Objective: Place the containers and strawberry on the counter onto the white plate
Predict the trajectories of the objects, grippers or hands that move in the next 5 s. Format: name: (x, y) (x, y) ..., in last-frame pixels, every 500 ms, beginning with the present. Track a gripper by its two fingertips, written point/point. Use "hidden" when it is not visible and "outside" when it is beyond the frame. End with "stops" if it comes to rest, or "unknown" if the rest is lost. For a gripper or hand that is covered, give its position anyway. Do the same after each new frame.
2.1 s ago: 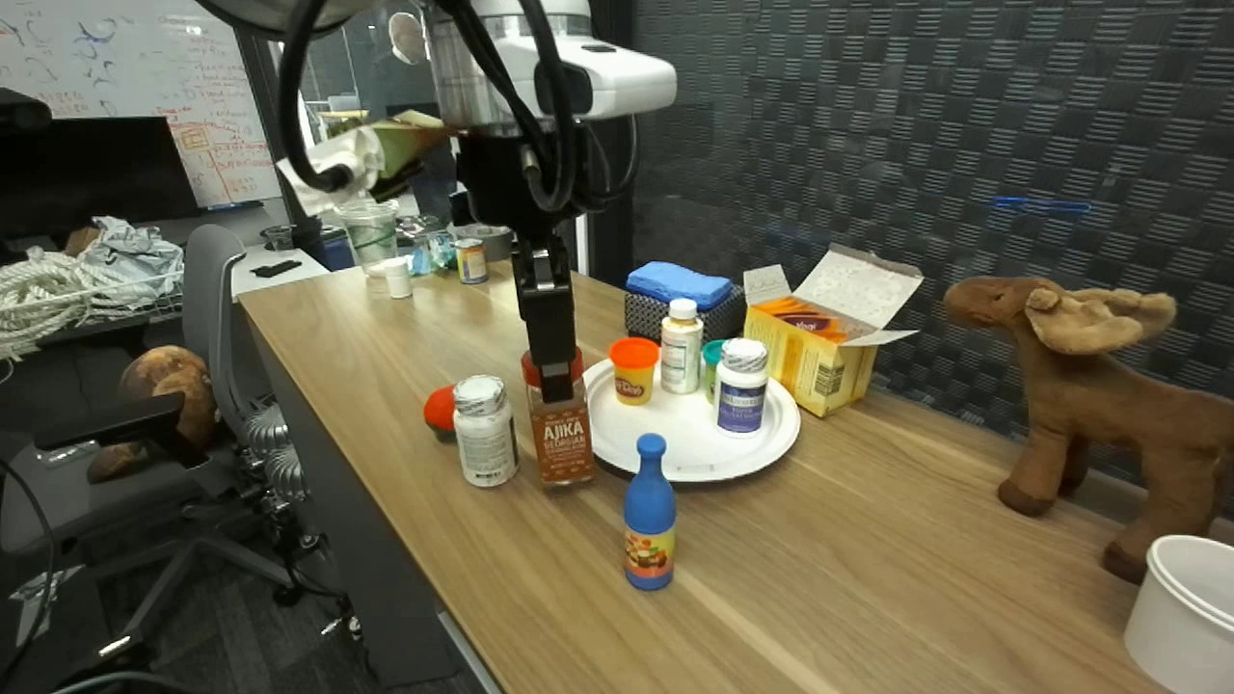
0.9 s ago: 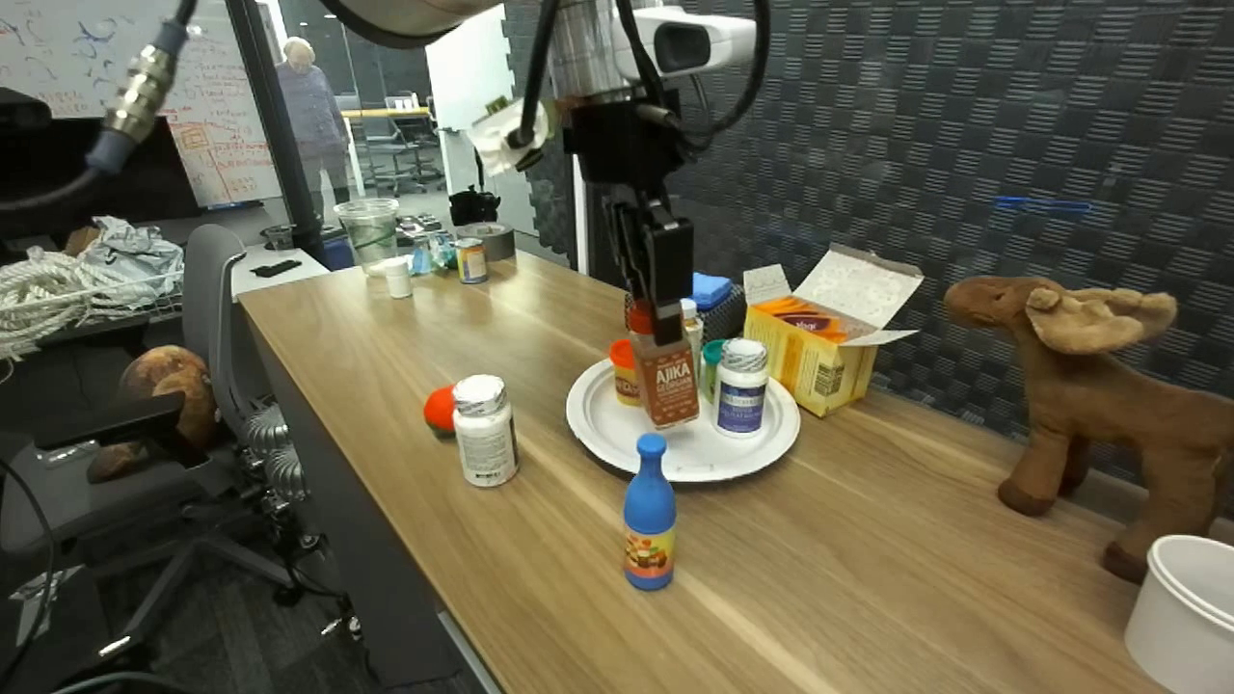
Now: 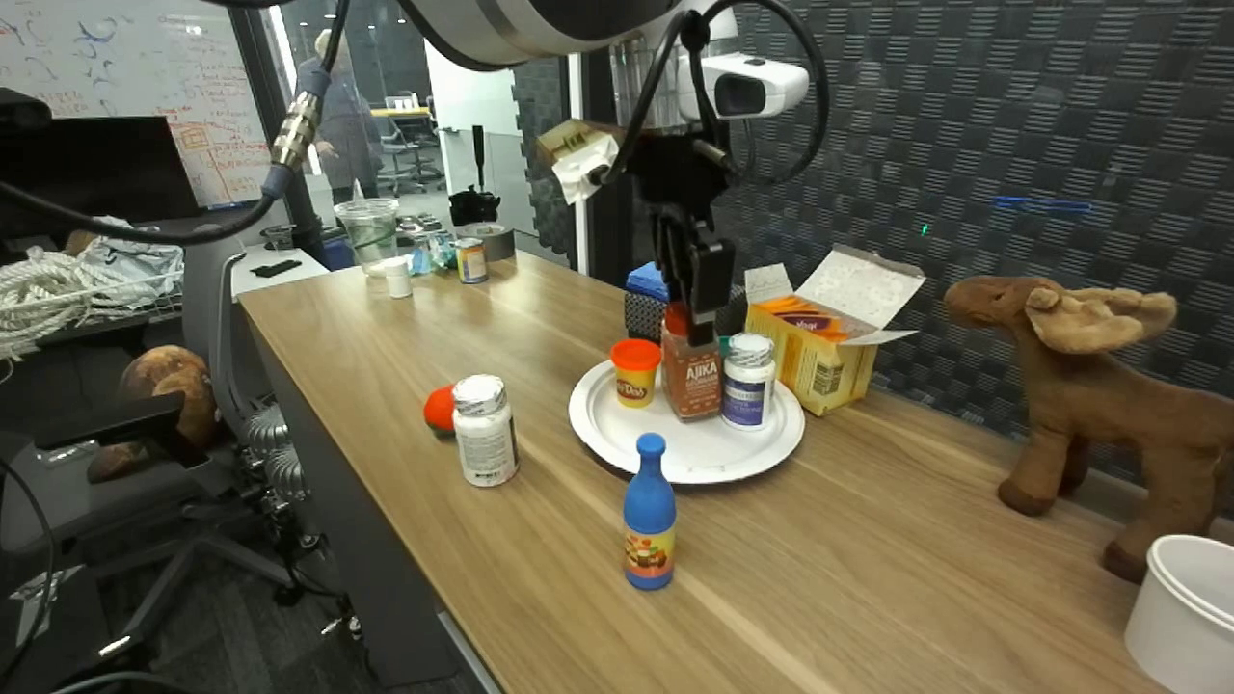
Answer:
white pill bottle: (484, 430) (484, 430) (484, 430) (484, 430) (484, 430) (484, 430) (486, 427) (492, 416) (519, 373) (569, 352) (587, 365)
gripper: (702, 344)/(683, 323) (709, 338)/(680, 309) (694, 255)/(651, 229) (594, 311)/(565, 271) (521, 397)/(504, 343) (487, 438)/(480, 375) (483, 436)/(479, 386) (491, 423)/(488, 389) (519, 360)/(512, 330) (582, 348)/(571, 319) (622, 365)/(609, 337)

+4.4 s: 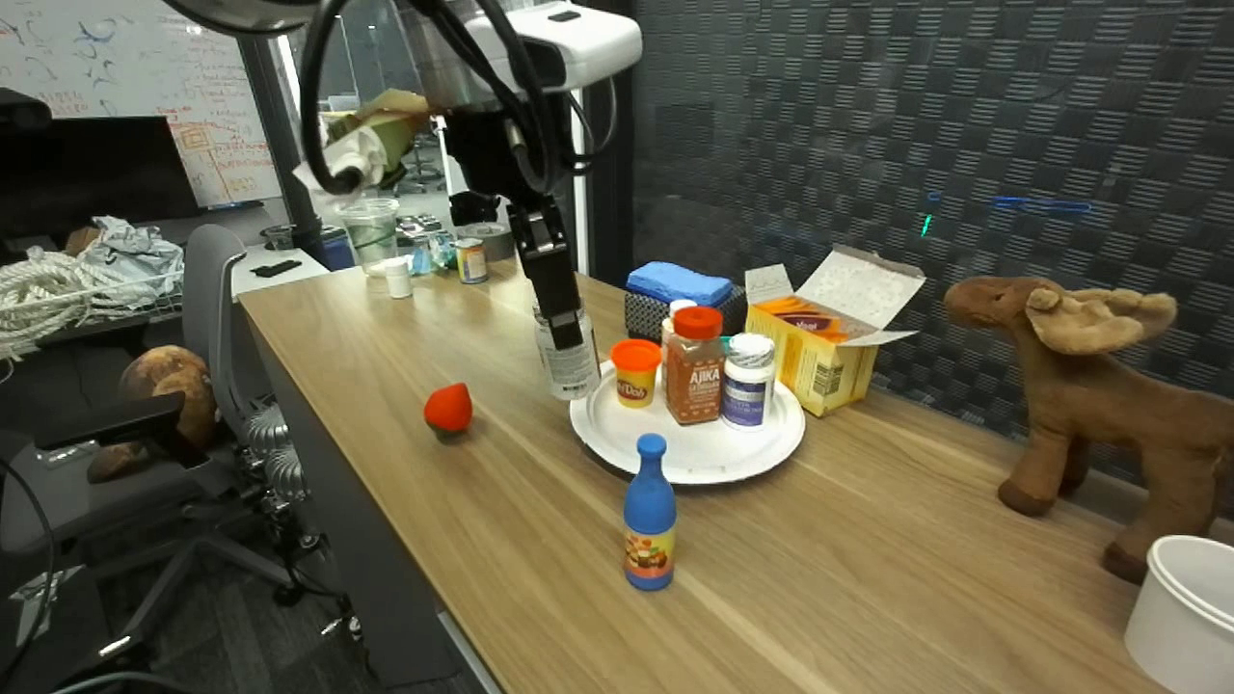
white pill bottle: (565, 349) (584, 363) (602, 376) (617, 387) stops
gripper: (569, 343)/(558, 314) (618, 361)/(605, 332) (624, 393)/(611, 363) (621, 384)/(609, 356) (624, 381)/(602, 342) (659, 320)/(616, 286) (683, 320)/(634, 275) (667, 428)/(623, 346) (650, 484)/(611, 395) (656, 477)/(630, 423) (657, 469)/(647, 450)

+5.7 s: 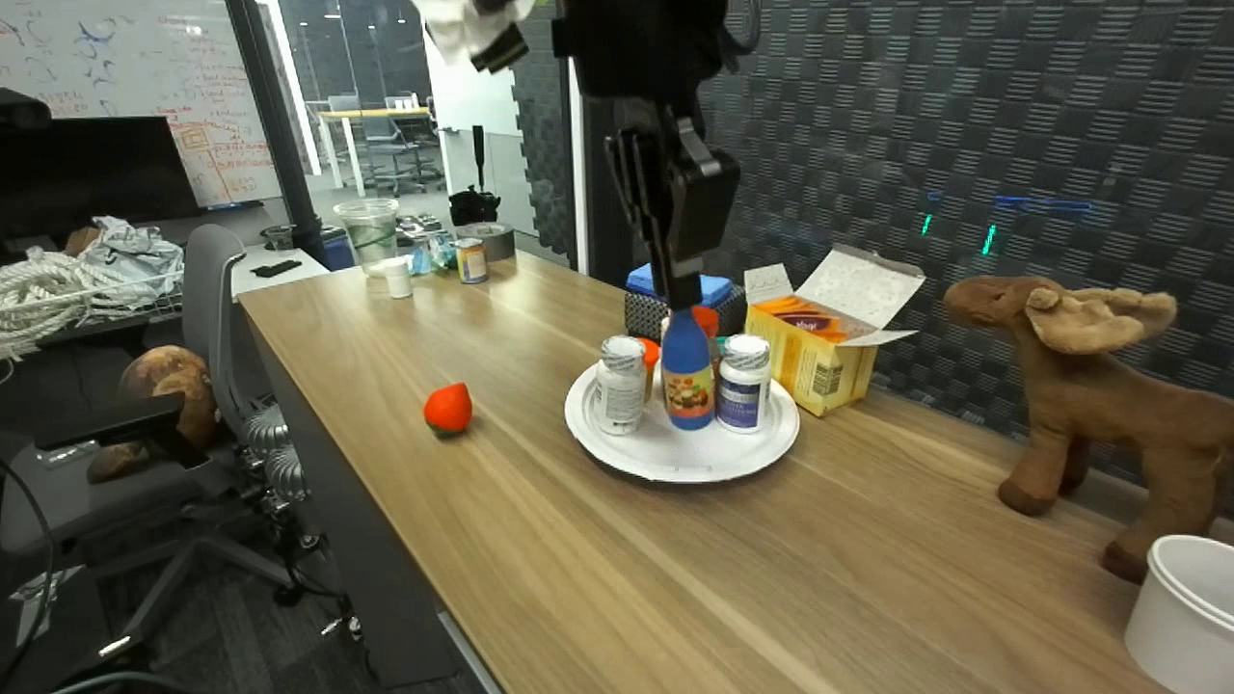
blue toy bottle: (686, 353) (692, 356) (717, 370) (719, 383) (720, 395) stops
gripper: (687, 308)/(675, 297) (695, 312)/(683, 303) (723, 331)/(711, 320) (726, 349)/(715, 338) (729, 368)/(719, 355) (732, 371)/(721, 357) (746, 367)/(706, 323) (719, 293)/(665, 252) (555, 364)/(527, 315) (467, 398)/(444, 353) (450, 416)/(428, 371)

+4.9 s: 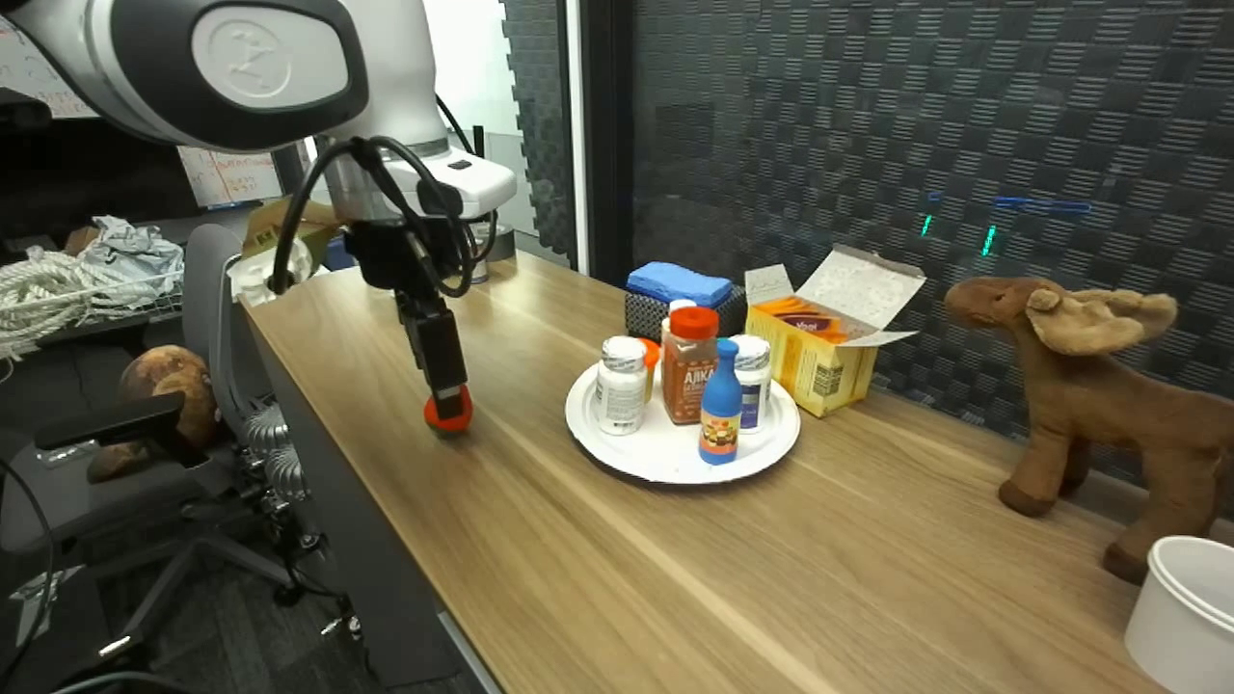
red toy strawberry: (447, 407) (447, 407) (450, 406) (468, 375) (530, 339) (570, 350) (594, 377) (620, 393) (662, 409) (687, 433) (690, 440)
gripper: (451, 413)/(429, 368) (446, 431)/(424, 385) (456, 434)/(439, 405) (472, 405)/(457, 382) (546, 346)/(526, 327) (586, 375)/(566, 352) (600, 418)/(582, 391) (635, 417)/(616, 390) (652, 410)/(623, 369) (674, 382)/(636, 335) (672, 289)/(628, 259)

